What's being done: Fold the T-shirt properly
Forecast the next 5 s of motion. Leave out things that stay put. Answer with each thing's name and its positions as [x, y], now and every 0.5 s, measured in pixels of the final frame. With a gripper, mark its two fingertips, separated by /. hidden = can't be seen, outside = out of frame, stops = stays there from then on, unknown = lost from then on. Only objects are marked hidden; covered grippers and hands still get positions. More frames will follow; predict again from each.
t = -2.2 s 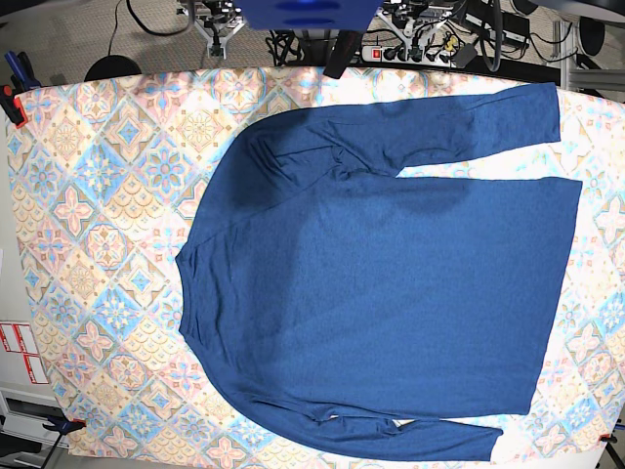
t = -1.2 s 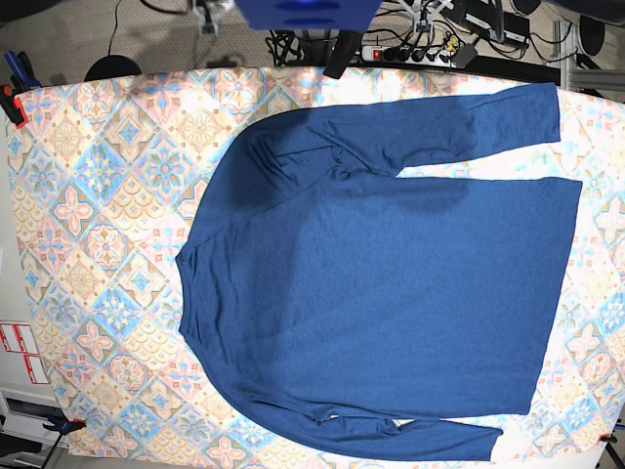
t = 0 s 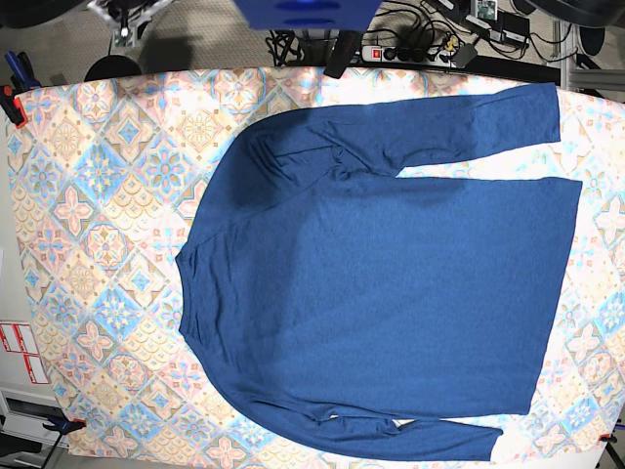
robot's left gripper: outside [515, 57]/[507, 58] [547, 79]/[539, 86] [547, 82]/[536, 96] [540, 76]/[530, 90] [540, 81]/[530, 96] [543, 84]/[532, 98] [542, 85]/[532, 100] [540, 81]/[530, 96] [526, 98]/[526, 99] [535, 96]/[534, 97]
robot's right gripper: [136, 29]/[136, 29] [157, 79]/[157, 79] [186, 82]/[186, 82] [185, 84]/[185, 84] [186, 88]/[186, 88] [186, 88]/[186, 88] [186, 88]/[186, 88] [186, 89]/[186, 89] [187, 91]/[186, 91] [187, 91]/[187, 91] [223, 93]/[220, 94]

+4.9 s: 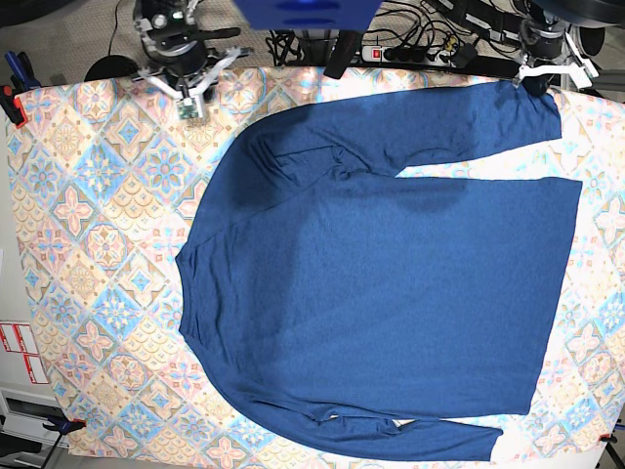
blue long-sleeved T-shirt: [379, 275] [379, 275] [379, 276] [379, 276] [379, 276] [379, 277] [379, 278] [379, 278] [379, 284] [377, 297] [377, 299]
robot's left gripper: [528, 91]/[527, 92] [554, 115]/[553, 115] [553, 115]/[553, 116] [554, 115]/[553, 116] [554, 119]/[554, 120] [562, 127]/[561, 128] [562, 127]/[561, 127] [562, 127]/[561, 127] [581, 150]/[581, 151] [595, 222]/[594, 223] [587, 227]/[586, 227]
robot's right gripper: [208, 87]/[207, 88] [243, 137]/[228, 140] [249, 150]/[228, 151] [229, 158]/[210, 156] [223, 158]/[221, 158] [234, 158]/[233, 157] [248, 163]/[227, 160] [234, 174]/[231, 173] [232, 187]/[229, 187] [229, 214]/[227, 213] [228, 235]/[226, 234]

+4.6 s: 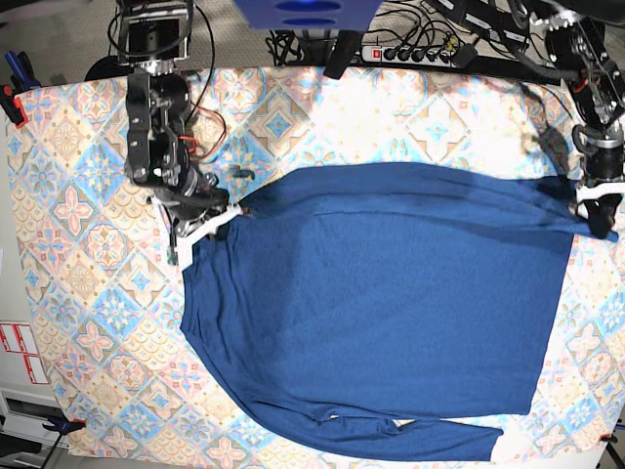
robot's left gripper: [595, 234]/[594, 235] [583, 220]/[583, 221] [585, 192]/[573, 207] [579, 168]/[563, 188] [562, 176]/[549, 199] [551, 194]/[537, 216] [539, 206]/[535, 212] [534, 205]/[533, 207] [543, 185]/[534, 200] [544, 193]/[530, 223] [534, 198]/[530, 206]
robot's right gripper: [229, 224]/[226, 224] [228, 232]/[226, 232] [230, 219]/[227, 219] [231, 217]/[228, 216] [230, 207]/[228, 206] [233, 205]/[230, 205] [235, 204]/[233, 204] [242, 186]/[228, 184] stops

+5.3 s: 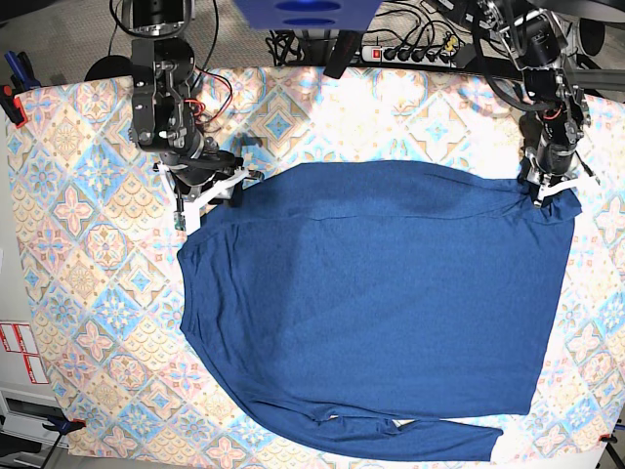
blue long-sleeved T-shirt: [376, 299] [376, 299] [375, 299] [374, 299] [367, 297] [358, 294] [363, 329] stops
robot's left gripper: [531, 200]/[530, 202] [529, 204]/[528, 206] [529, 202]/[528, 203] [529, 202]/[528, 203] [532, 209]/[531, 210] [529, 220]/[528, 222] [533, 275]/[532, 276] [532, 292]/[531, 294] [520, 269]/[519, 272] [538, 249]/[531, 262] [537, 234]/[522, 265]
robot's right gripper: [242, 189]/[228, 187] [265, 200]/[244, 192] [251, 200]/[233, 189] [258, 204]/[244, 194] [219, 194]/[218, 193] [216, 208]/[215, 207] [214, 264]/[214, 263] [217, 275]/[216, 274] [219, 270]/[212, 261] [217, 254]/[203, 240] [217, 254]/[204, 239]

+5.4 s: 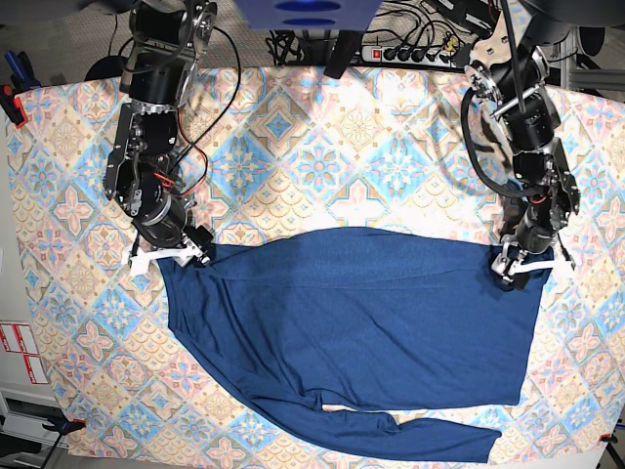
blue long-sleeved T-shirt: [363, 330] [363, 330] [363, 330] [363, 330] [361, 330] [353, 319] [344, 290] [336, 255] [333, 239] [328, 234] [324, 230]
robot's left gripper: [514, 256]/[496, 286] [498, 265]/[493, 273] [497, 265]/[496, 267] [497, 265]/[496, 267] [496, 260]/[495, 262] [506, 253]/[505, 254] [505, 219]/[504, 220] [500, 165]/[498, 166] [496, 142]/[495, 143] [480, 136]/[476, 138] [484, 112]/[468, 122]
robot's right gripper: [217, 254]/[204, 239] [218, 254]/[204, 239] [224, 241]/[210, 223] [225, 265]/[214, 244] [203, 259]/[202, 258] [186, 247]/[185, 245] [176, 213]/[175, 211] [157, 165]/[155, 164] [149, 150]/[148, 149] [145, 147]/[144, 145] [141, 150]/[135, 143]

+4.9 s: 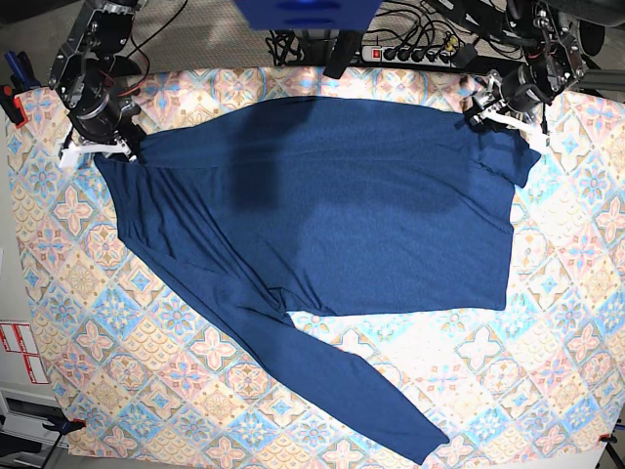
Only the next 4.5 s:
robot's left gripper: [480, 111]/[466, 120] [526, 141]/[510, 153] [530, 179]/[514, 191] [547, 257]/[532, 271] [528, 276]/[515, 292] [508, 285]/[494, 301] [496, 279]/[482, 294] [476, 270]/[475, 271] [470, 258]/[470, 258] [487, 284]/[482, 288]
robot's right gripper: [141, 151]/[135, 143] [121, 147]/[116, 139] [121, 173]/[114, 160] [163, 265]/[150, 254] [179, 277]/[162, 270] [178, 268]/[161, 260] [180, 266]/[163, 259] [179, 266]/[162, 259] [179, 267]/[162, 260] [184, 266]/[167, 259]

